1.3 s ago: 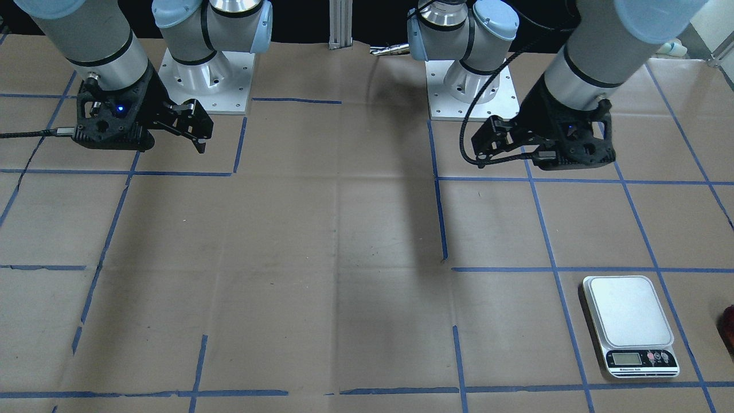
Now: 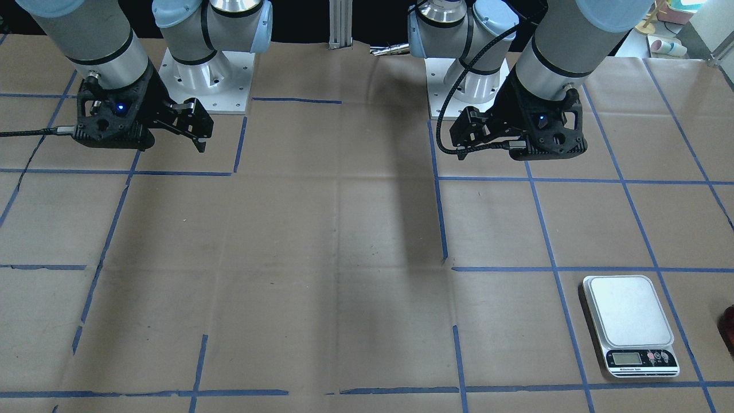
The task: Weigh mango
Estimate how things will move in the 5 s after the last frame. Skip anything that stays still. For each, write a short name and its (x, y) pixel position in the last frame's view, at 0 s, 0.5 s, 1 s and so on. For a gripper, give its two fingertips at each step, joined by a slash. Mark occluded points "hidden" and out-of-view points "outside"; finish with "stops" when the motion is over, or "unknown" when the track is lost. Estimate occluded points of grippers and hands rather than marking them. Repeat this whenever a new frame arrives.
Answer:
red-yellow mango: (732, 333) (732, 333) (732, 333) (732, 333) (732, 333) (714, 327) (678, 315) (658, 311) (652, 314) (646, 316) (645, 317)
robot's left gripper: (512, 155)/(462, 157) (617, 203)/(568, 208) outside/(688, 282) outside/(732, 329) outside/(727, 348) outside/(720, 340) (694, 322)/(668, 321) (652, 324)/(625, 322) (668, 323)/(626, 320) (630, 274)/(578, 274) (536, 223)/(478, 227)

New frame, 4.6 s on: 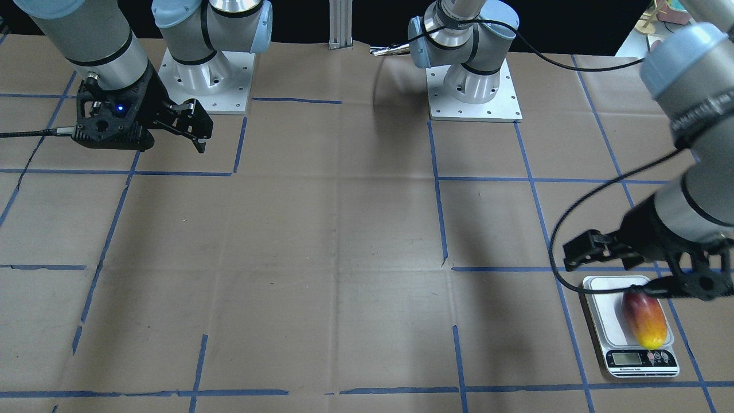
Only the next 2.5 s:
robot's left gripper: (603, 256)/(549, 258) (527, 216)/(470, 220) (516, 195)/(461, 198) (519, 195)/(466, 198) (521, 193)/(468, 195) (530, 184)/(478, 188)

